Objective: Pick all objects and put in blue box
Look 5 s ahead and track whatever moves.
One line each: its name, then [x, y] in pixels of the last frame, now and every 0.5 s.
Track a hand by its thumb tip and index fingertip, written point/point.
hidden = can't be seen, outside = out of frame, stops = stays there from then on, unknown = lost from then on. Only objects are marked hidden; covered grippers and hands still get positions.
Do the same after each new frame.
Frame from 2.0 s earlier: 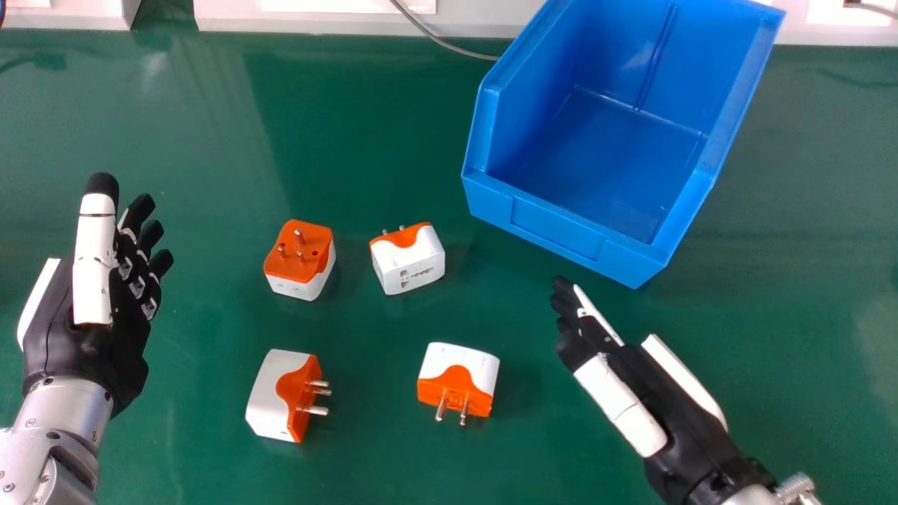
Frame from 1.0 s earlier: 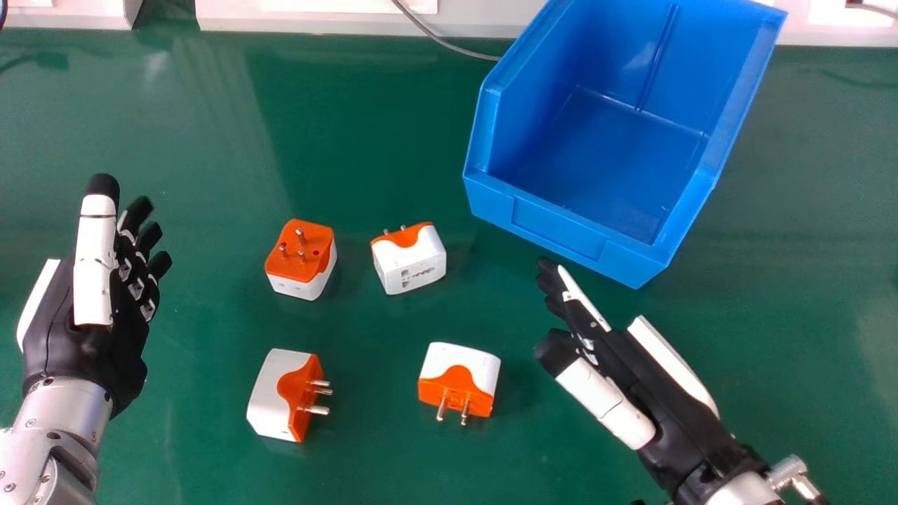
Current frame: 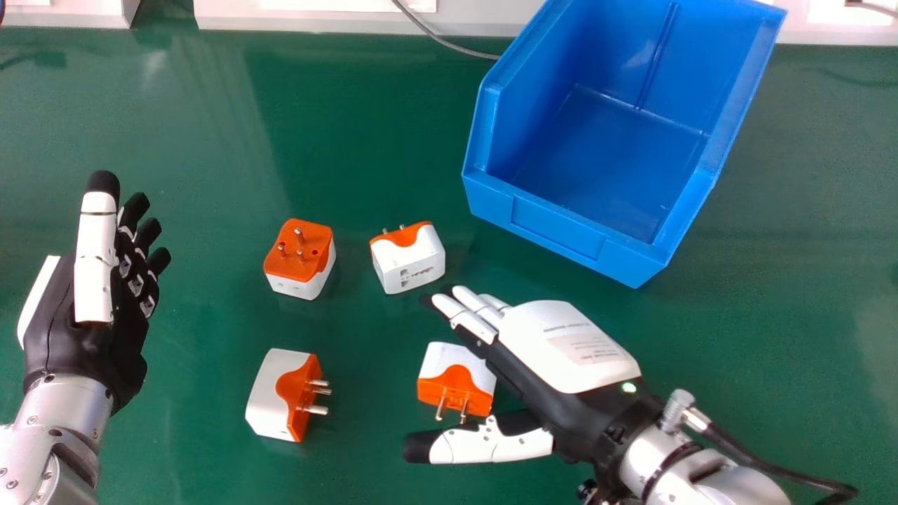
white and orange plug adapter: [457, 380] [457, 380] [457, 380] [456, 377] [453, 369] [451, 361] [448, 359] [453, 372] [504, 351] [551, 199] [585, 121]
right robot hand: [410, 447]/[425, 300] [421, 442]/[439, 305] [430, 435]/[451, 310] [431, 425]/[448, 309] [442, 417]/[448, 311] [453, 409]/[448, 312] [467, 403]/[450, 314] [474, 421]/[457, 327] [519, 403]/[509, 307] [560, 257]/[563, 154] [598, 175]/[605, 80]

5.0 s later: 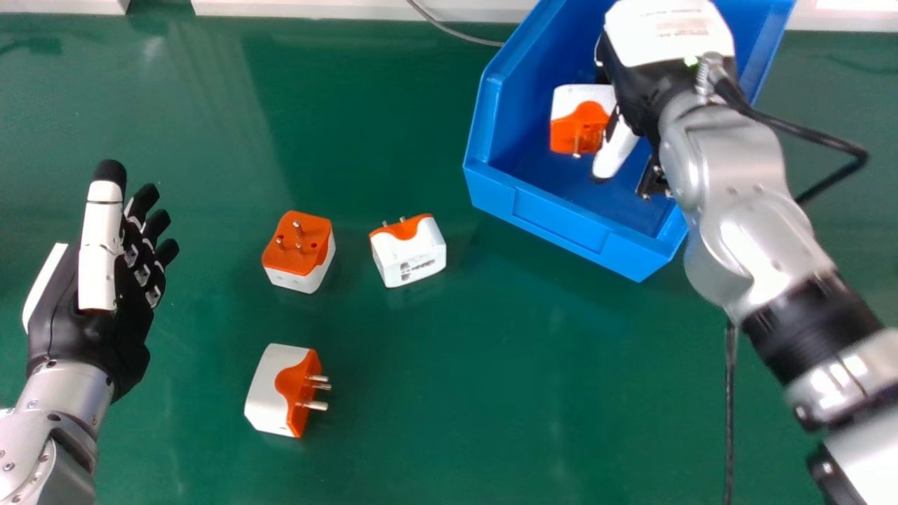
white and orange plug adapter: [585, 121] [625, 185] [605, 178] stops
left robot hand: [111, 166]/[152, 189] [109, 164]/[149, 188] [111, 163]/[150, 187] [113, 164]/[151, 187] [112, 164]/[148, 187] [111, 164]/[146, 187] [107, 162]/[142, 183] [103, 160]/[138, 179] [107, 159]/[140, 177] [113, 151]/[145, 168] [115, 146]/[146, 163]
right robot hand: [598, 175]/[605, 80] [602, 155]/[605, 47] [584, 127]/[600, 32] [530, 128]/[587, 25] [442, 276]/[447, 140] [354, 423]/[308, 255] [312, 490]/[227, 337] [336, 476]/[214, 377] [373, 417]/[218, 376] [379, 404]/[220, 379] [373, 411]/[223, 387]

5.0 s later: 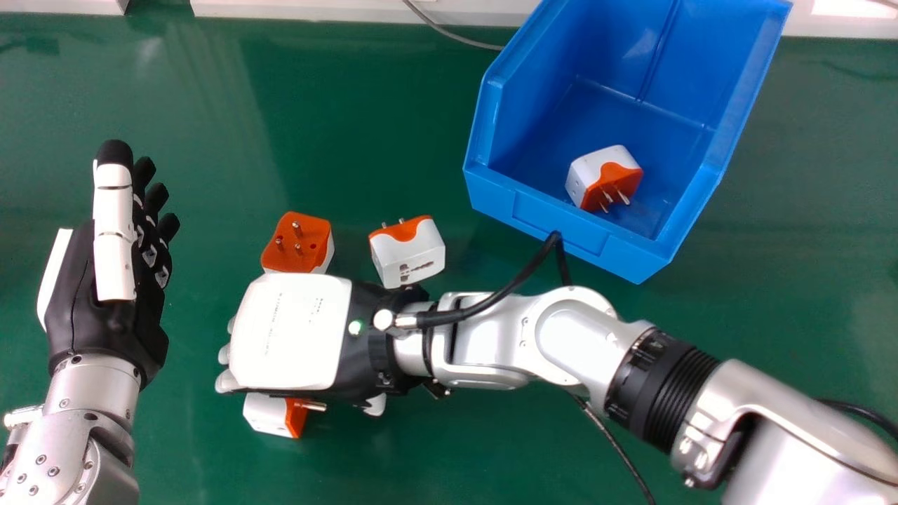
white and orange plug adapter: [285, 394] [285, 394] [299, 390] [304, 386] [313, 389] [317, 377] [420, 231] [530, 137] [617, 136] [620, 146] [619, 151]
left robot hand: [115, 146]/[146, 163] [122, 143]/[153, 159] [129, 133]/[161, 146] [130, 133]/[162, 146] [129, 136]/[161, 149] [129, 143]/[160, 157] [125, 151]/[156, 168] [123, 150]/[154, 167] [122, 149]/[153, 166] stops
right robot hand: [373, 411]/[223, 387] [368, 414]/[219, 389] [354, 408]/[253, 382] [355, 407]/[255, 375] [359, 417]/[257, 369] [361, 422]/[279, 346] [439, 296]/[394, 194] [539, 198]/[522, 91] [613, 187]/[617, 101] [608, 174]/[602, 90] [536, 119]/[559, 12]

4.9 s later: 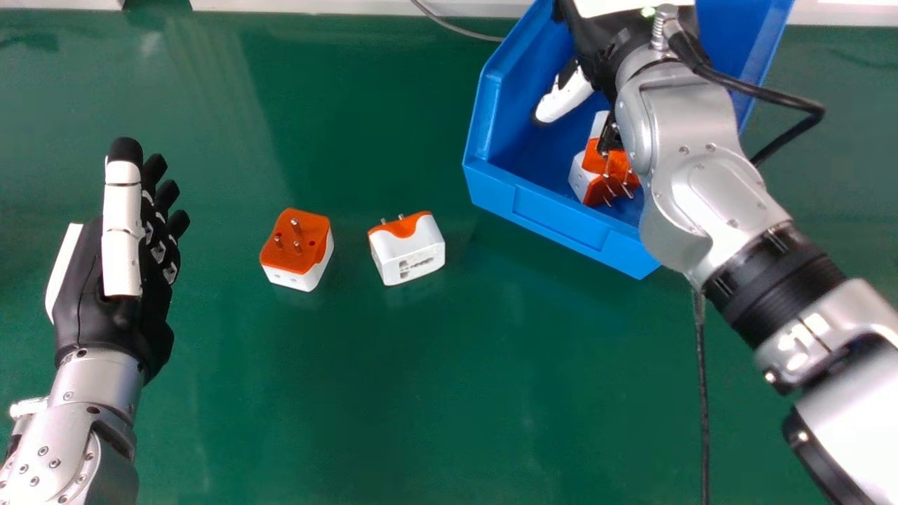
left robot hand: [125, 143]/[157, 160] [122, 144]/[156, 161] [122, 150]/[153, 167] [123, 147]/[156, 164] [125, 150]/[156, 167] [127, 149]/[158, 164] [130, 145]/[162, 159] [133, 140]/[167, 153] [136, 141]/[170, 154] [140, 144]/[173, 157] [145, 147]/[177, 159]
right robot hand: [540, 118]/[558, 14] [518, 122]/[560, 1] [490, 231]/[519, 41] [406, 323]/[390, 121] [397, 333]/[313, 176] [414, 300]/[324, 184] [429, 300]/[340, 202] [445, 300]/[355, 219] [446, 309]/[364, 228] [447, 314]/[372, 236] [443, 319]/[379, 246]

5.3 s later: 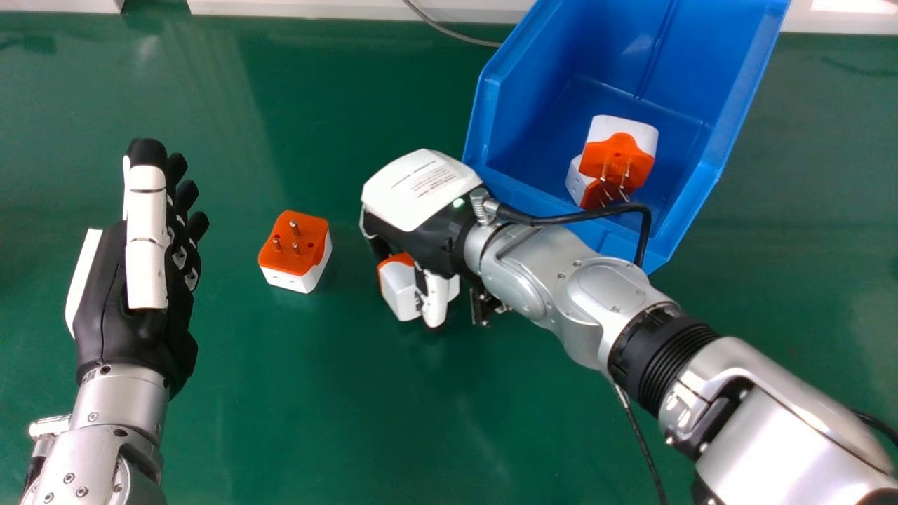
white and orange plug adapter with logo: [413, 283] [379, 284] [400, 226] [507, 157] [621, 116] [625, 115] [621, 117] [617, 119] [613, 121] stops
blue plastic bin: [622, 133] [622, 133] [622, 133] [622, 133] [626, 134] [642, 137] [641, 137] [640, 136] stops
left robot hand: [146, 146]/[178, 159] [148, 145]/[181, 159] [146, 148]/[177, 164] [141, 150]/[171, 167] [136, 150]/[167, 167] [136, 150]/[168, 166] [137, 150]/[169, 166] [138, 150]/[169, 167] [139, 152]/[169, 169] [137, 161]/[167, 177] [136, 170]/[165, 185]
right robot hand: [434, 325]/[383, 254] [400, 329]/[347, 251] [416, 281]/[368, 189] [519, 216]/[481, 115] [628, 169]/[608, 69] [614, 151]/[628, 65] [598, 135]/[615, 44] [581, 119]/[602, 23] [555, 129]/[573, 21] [488, 239]/[476, 94] [422, 349]/[379, 166]

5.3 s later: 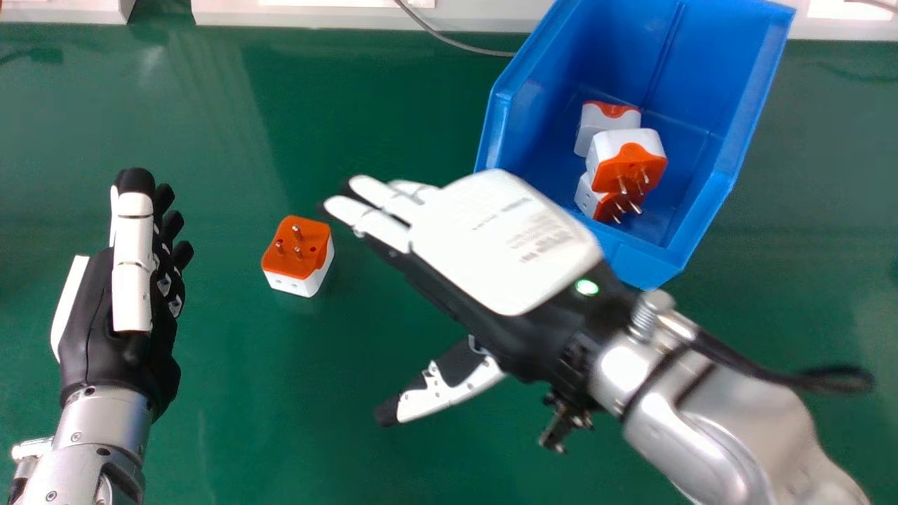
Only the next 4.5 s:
white and orange plug adapter: [297, 255] [297, 255] [297, 255] [297, 255] [297, 255] [304, 257] [335, 265] [367, 273] stops
left robot hand: [135, 175]/[164, 189] [142, 179]/[152, 187] [150, 184]/[140, 185] [162, 194]/[141, 191] [178, 209]/[152, 203] [191, 221]/[162, 214] [194, 224]/[166, 215] [197, 228]/[169, 217] [196, 226]/[167, 214] [199, 222]/[168, 209]
right robot hand: [382, 415]/[321, 209] [373, 371]/[286, 217] [365, 328]/[251, 224] [363, 311]/[240, 235] [364, 312]/[246, 248] [364, 314]/[256, 259] [363, 318]/[286, 265] [361, 322]/[315, 271] [349, 318]/[311, 269] [337, 307]/[299, 258]

